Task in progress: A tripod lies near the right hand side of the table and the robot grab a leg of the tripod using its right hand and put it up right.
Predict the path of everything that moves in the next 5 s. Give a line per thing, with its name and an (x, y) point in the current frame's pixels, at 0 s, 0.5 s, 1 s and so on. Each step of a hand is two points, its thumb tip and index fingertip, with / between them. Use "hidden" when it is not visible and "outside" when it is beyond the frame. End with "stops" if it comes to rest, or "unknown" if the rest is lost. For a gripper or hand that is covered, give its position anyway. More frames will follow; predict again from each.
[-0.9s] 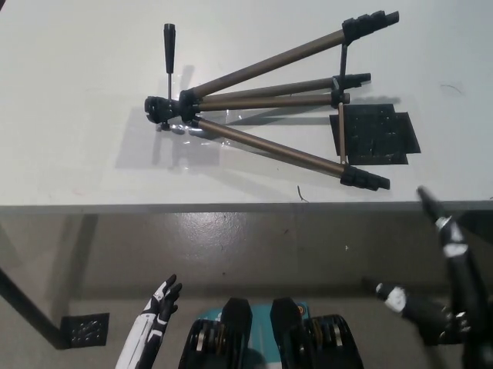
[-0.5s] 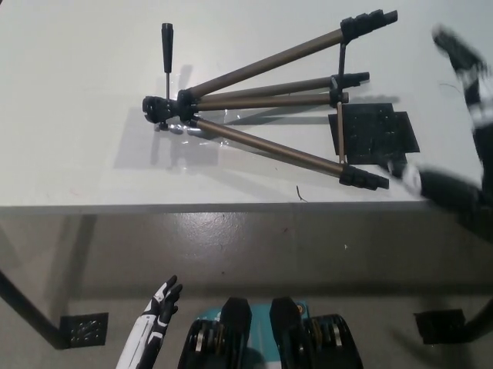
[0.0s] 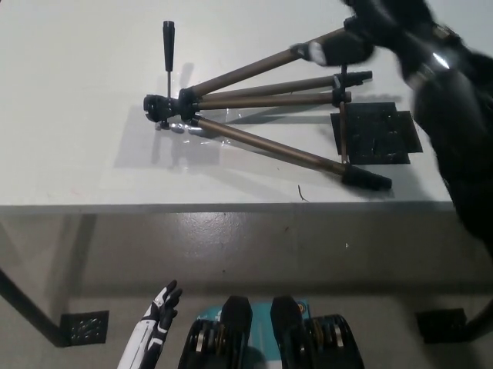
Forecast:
bronze and black tripod: (279, 100) (279, 100) (279, 100) (291, 97) (295, 95) (282, 60) (260, 18) (237, 31) (244, 50) stops
left robot hand: (176, 313)/(174, 281) (171, 322)/(171, 292) (173, 323)/(173, 293) (174, 323)/(174, 293) (175, 323)/(176, 293) (178, 324)/(180, 294) (182, 323)/(184, 293) (184, 320)/(187, 291) stops
right robot hand: (291, 50)/(327, 0) (283, 58)/(271, 0) (307, 87)/(280, 23) (316, 73)/(304, 41) (316, 65)/(312, 43) (325, 42)/(328, 21) (332, 7)/(337, 3) (293, 38)/(294, 18) (287, 78)/(285, 63) (280, 89)/(309, 49) (282, 44)/(323, 9)

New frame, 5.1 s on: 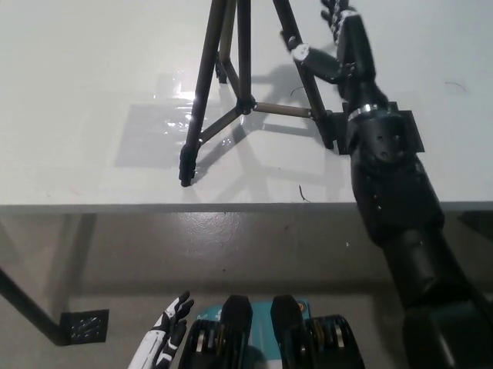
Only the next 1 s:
right robot hand: (283, 33)/(325, 0) (322, 175)/(375, 116) (350, 283)/(372, 241)

